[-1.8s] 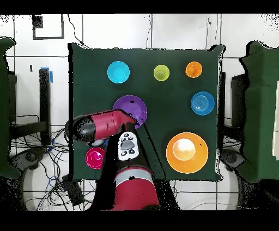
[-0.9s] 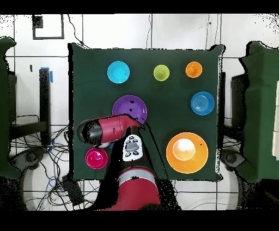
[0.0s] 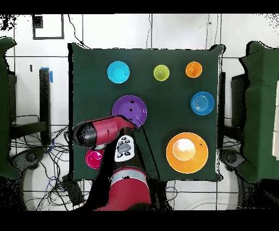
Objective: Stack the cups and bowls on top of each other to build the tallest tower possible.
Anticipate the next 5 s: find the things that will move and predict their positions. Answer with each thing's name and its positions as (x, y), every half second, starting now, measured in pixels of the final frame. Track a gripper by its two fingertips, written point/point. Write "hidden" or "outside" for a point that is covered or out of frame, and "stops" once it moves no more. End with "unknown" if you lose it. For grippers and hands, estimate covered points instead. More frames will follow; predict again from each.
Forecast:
gripper: (103, 135)/(111, 133) (104, 135)/(111, 133) (103, 128)/(111, 126) (103, 123)/(111, 121) (102, 122)/(110, 120) (102, 122)/(110, 121) (101, 122)/(108, 120) (101, 122)/(108, 120) (103, 121)/(110, 119) (106, 110)/(114, 108) (107, 105)/(115, 104)

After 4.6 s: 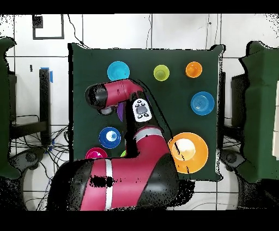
gripper: (107, 109)/(114, 107) (108, 105)/(115, 103) (108, 106)/(116, 104) (105, 104)/(114, 102) (102, 107)/(111, 105) (104, 109)/(112, 107) (108, 110)/(116, 108) (108, 112)/(116, 110) (104, 110)/(112, 108) (104, 110)/(111, 107) (103, 115)/(110, 112)

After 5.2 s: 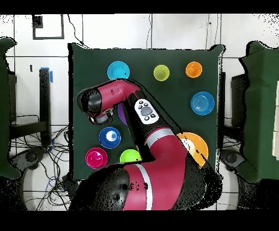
gripper: (102, 121)/(109, 117) (102, 120)/(110, 116) (107, 117)/(115, 113) (108, 116)/(116, 112) (108, 115)/(116, 112) (108, 105)/(116, 102) (108, 101)/(116, 99) (108, 102)/(116, 100) (109, 110)/(117, 107) stops

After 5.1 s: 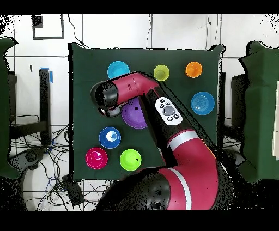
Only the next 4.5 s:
gripper: (109, 111)/(117, 108) (109, 107)/(117, 104) (113, 105)/(121, 102) (116, 104)/(124, 101) (116, 104)/(123, 101) (113, 102)/(120, 100) (113, 102)/(120, 99) (114, 105)/(121, 103) (115, 110)/(123, 107) (119, 106)/(128, 103)

